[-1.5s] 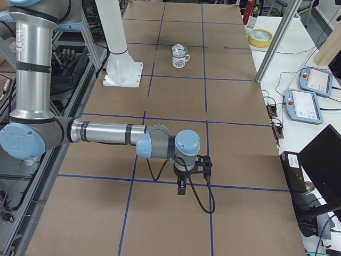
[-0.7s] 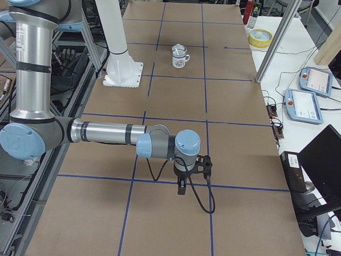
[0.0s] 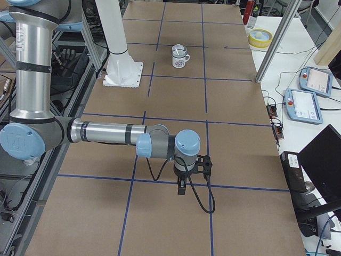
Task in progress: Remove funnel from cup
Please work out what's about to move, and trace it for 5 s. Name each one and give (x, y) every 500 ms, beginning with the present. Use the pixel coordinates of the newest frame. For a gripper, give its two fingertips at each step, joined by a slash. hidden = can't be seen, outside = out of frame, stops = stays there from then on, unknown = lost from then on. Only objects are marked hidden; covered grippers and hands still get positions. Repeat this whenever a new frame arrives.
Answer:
robot's left gripper: outside (205, 8)/(206, 11) (197, 31)/(200, 35) (188, 44)/(191, 51) (182, 52)/(185, 60) (179, 55)/(181, 61) (177, 57)/(178, 61) (177, 57)/(178, 61) (178, 57)/(179, 60) stops

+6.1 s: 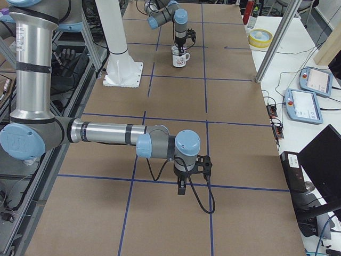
clear glass funnel: (179, 51) (179, 50) (179, 50) (179, 50) (179, 48) (189, 43) (207, 37) (217, 38) (220, 43) (224, 48) (226, 51)
robot's left gripper: (179, 56)/(179, 57) (179, 56)/(179, 58) (179, 56)/(180, 59) (179, 56)/(180, 58) (180, 55)/(180, 55) (189, 40)/(190, 41) (209, 34)/(209, 34) (228, 34)/(229, 33) (232, 41)/(232, 41) (229, 46)/(229, 45) (226, 47)/(230, 45)

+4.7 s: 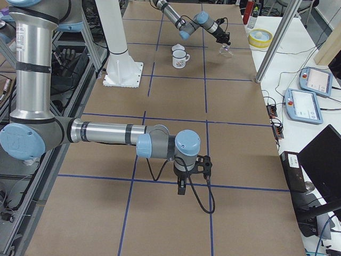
robot's left gripper: (228, 47)/(229, 46) (224, 45)/(231, 42) (215, 37)/(222, 36) (200, 25)/(205, 28) (183, 31)/(186, 37) (177, 41)/(180, 47) (178, 43)/(179, 48) (177, 44)/(178, 50) (176, 46)/(177, 51) (176, 47)/(176, 50) (176, 46)/(176, 48)

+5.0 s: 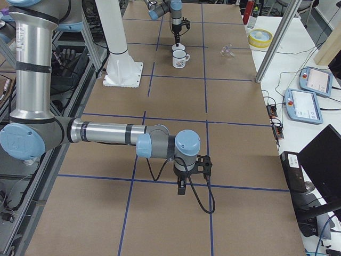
robot's left gripper: (176, 46)/(176, 48) (177, 40)/(178, 42) (180, 40)/(181, 42) (181, 45)/(183, 48) (180, 47)/(181, 49) (177, 49)/(178, 51) (177, 49)/(178, 52) (177, 50)/(178, 52) (177, 50)/(178, 52) (177, 48)/(179, 52) (184, 32)/(186, 37)

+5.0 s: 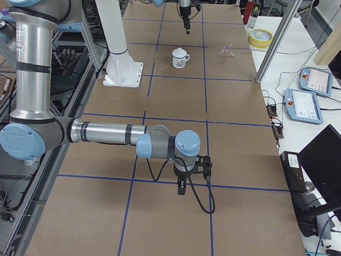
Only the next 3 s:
robot's left gripper: (185, 30)/(187, 36) (198, 2)/(197, 7) outside stops

